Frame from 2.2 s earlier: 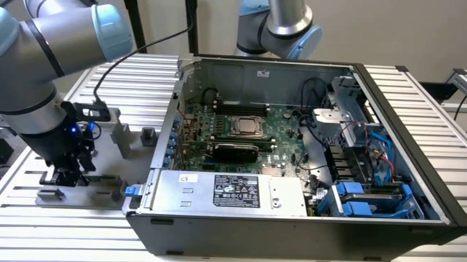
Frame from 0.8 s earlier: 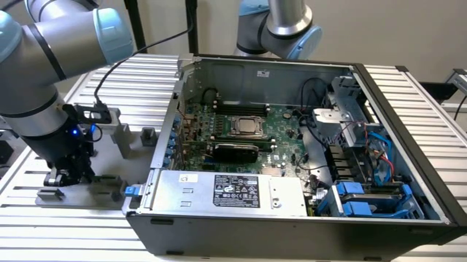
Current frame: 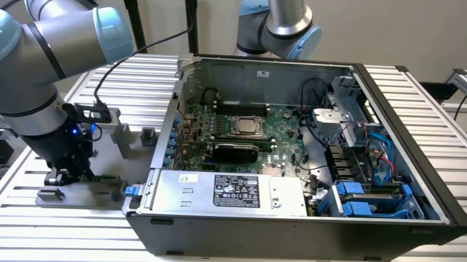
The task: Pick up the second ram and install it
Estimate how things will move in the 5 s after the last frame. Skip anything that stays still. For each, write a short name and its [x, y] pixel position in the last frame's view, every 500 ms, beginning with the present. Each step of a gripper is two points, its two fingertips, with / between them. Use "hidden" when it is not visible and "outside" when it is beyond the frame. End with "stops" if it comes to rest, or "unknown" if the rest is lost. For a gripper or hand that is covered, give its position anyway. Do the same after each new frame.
green RAM stick: [85, 179] [83, 177] [81, 176] [78, 172] [73, 166] [69, 158] [65, 150] [61, 143] [57, 135] [53, 127] [61, 120]
gripper: [89, 177]/[86, 182] [88, 178]/[87, 180] [87, 178]/[86, 179] [84, 172]/[83, 174] [79, 166]/[79, 167] [75, 159]/[74, 160] [70, 151]/[69, 153] [64, 143]/[63, 145] [59, 134]/[58, 136] [59, 125]/[58, 127] [65, 116]/[64, 118]

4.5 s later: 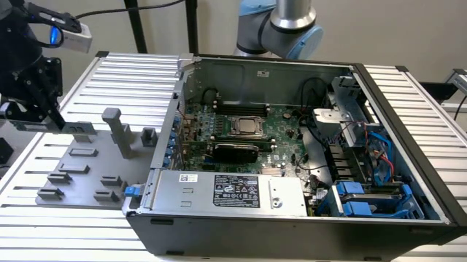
green RAM stick: [53, 127] [61, 120] [68, 113] [76, 107] [86, 102] [97, 99] [107, 96] [118, 94] [128, 91] [138, 89] [149, 87]
gripper: [59, 125]/[58, 127] [65, 116]/[64, 118] [74, 110]/[72, 112] [84, 104]/[83, 106] [96, 100]/[95, 101] [106, 97]/[105, 98] [116, 94]/[115, 96] [126, 92]/[125, 94] [136, 90]/[135, 92] [146, 88]/[146, 90] [157, 85]/[157, 87]

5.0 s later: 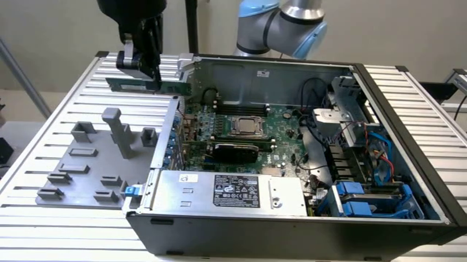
green RAM stick: [149, 87] [162, 84] [175, 82] [187, 80] [199, 77] [210, 75] [223, 75] [233, 76] [237, 77] [240, 79] [244, 80]
gripper: [157, 85]/[157, 87] [170, 83]/[169, 85] [183, 81]/[182, 83] [194, 79]/[194, 80] [205, 76]/[205, 77] [216, 74]/[216, 75] [229, 75]/[229, 76] [239, 76]/[239, 77] [243, 77]/[243, 78] [246, 77]/[246, 79] [248, 80]/[248, 81]

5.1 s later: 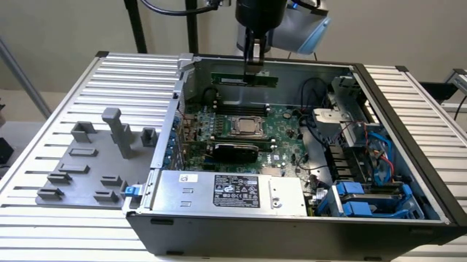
green RAM stick: [244, 80] [246, 84] [247, 86] [247, 87] [247, 87] [248, 88] [248, 90] [248, 94] [247, 97] [246, 100] [246, 104]
gripper: [248, 80]/[248, 82] [250, 84]/[250, 85] [251, 87]/[251, 89] [251, 87]/[251, 89] [251, 87]/[251, 89] [251, 87]/[251, 89] [251, 90]/[251, 92] [251, 94]/[251, 95] [250, 98]/[250, 99] [250, 101]/[250, 102] [249, 105]/[249, 106]

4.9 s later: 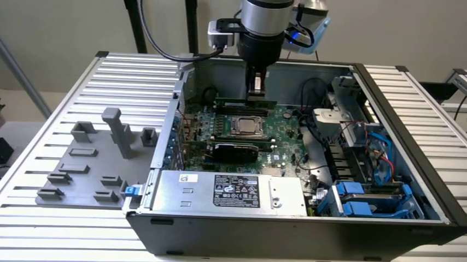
green RAM stick: [246, 103] [245, 107] [245, 111] [245, 114] [244, 117] [244, 120] [244, 122] [244, 124] [245, 126] stops
gripper: [249, 104]/[249, 105] [249, 108]/[249, 109] [248, 111]/[248, 112] [248, 115]/[248, 116] [247, 118]/[248, 119] [247, 121]/[247, 122] [247, 123]/[247, 124] [247, 124]/[247, 125] [249, 126]/[249, 127] [249, 129]/[249, 130] [248, 130]/[248, 131]

